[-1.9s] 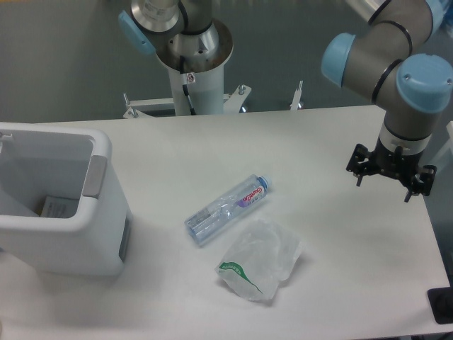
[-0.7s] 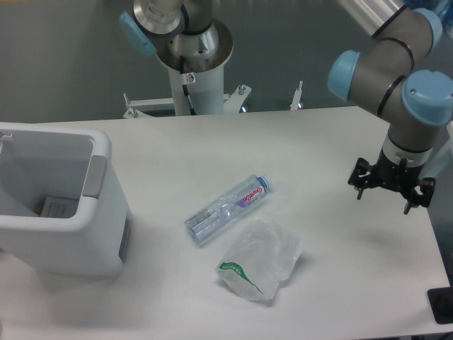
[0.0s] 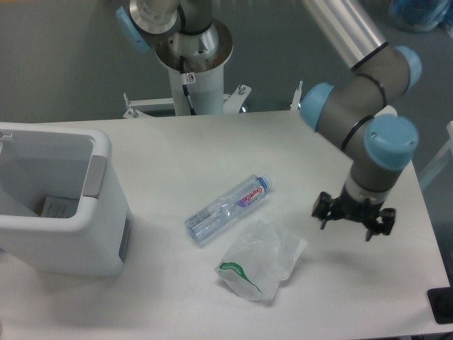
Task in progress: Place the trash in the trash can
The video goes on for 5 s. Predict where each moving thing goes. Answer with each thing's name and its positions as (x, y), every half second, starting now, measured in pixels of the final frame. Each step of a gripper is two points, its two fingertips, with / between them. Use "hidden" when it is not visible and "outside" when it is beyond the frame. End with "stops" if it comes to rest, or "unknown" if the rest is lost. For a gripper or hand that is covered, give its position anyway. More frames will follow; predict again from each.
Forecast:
white plastic bag with green print: (259, 261) (259, 261) (258, 261) (255, 261) (259, 267) (265, 277) (230, 265) (147, 231) (69, 197) (32, 166) (37, 171)
gripper: (367, 236)/(325, 226) (326, 249)/(287, 239) (315, 246)/(280, 237) (288, 242)/(287, 242) (294, 245)/(294, 245) (306, 251)/(306, 251) (292, 239)/(292, 239) (237, 215)/(237, 215) (149, 172)/(149, 172) (90, 138)/(90, 138) (95, 150)/(94, 149)

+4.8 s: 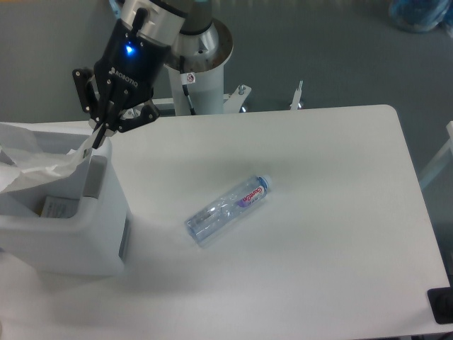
white plastic bag with green print: (32, 164) (48, 184) (65, 203) stops
clear plastic water bottle: (228, 210) (228, 210) (228, 210) (228, 210) (228, 210) (228, 210) (228, 210) (227, 209) (228, 209) (228, 210) (232, 219)
gripper: (95, 146)/(95, 146) (106, 157)/(77, 139) (142, 165)/(89, 137) (234, 205)/(184, 185) (253, 237)/(208, 219) (236, 240)/(199, 219) (232, 235)/(199, 213) (226, 238)/(196, 216) (218, 238)/(189, 217) (217, 240)/(192, 223) (213, 244)/(199, 236)

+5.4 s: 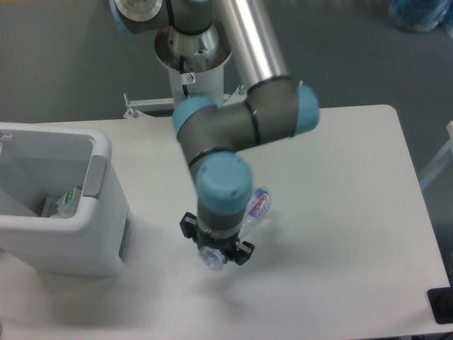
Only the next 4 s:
white plastic bag with green print: (65, 203) (65, 203) (65, 203) (65, 203) (65, 203) hidden hidden (55, 206) (55, 206)
clear plastic water bottle: (236, 228) (228, 247) (188, 238) (112, 178) (51, 142) (48, 167) (59, 201) (66, 210) (66, 210)
gripper: (222, 257)/(206, 248) (228, 274)/(207, 265) (189, 269)/(164, 255) (105, 194)/(78, 171) (25, 138)/outside outside (22, 172)/outside (102, 197)/(54, 147) (286, 222)/(234, 194)

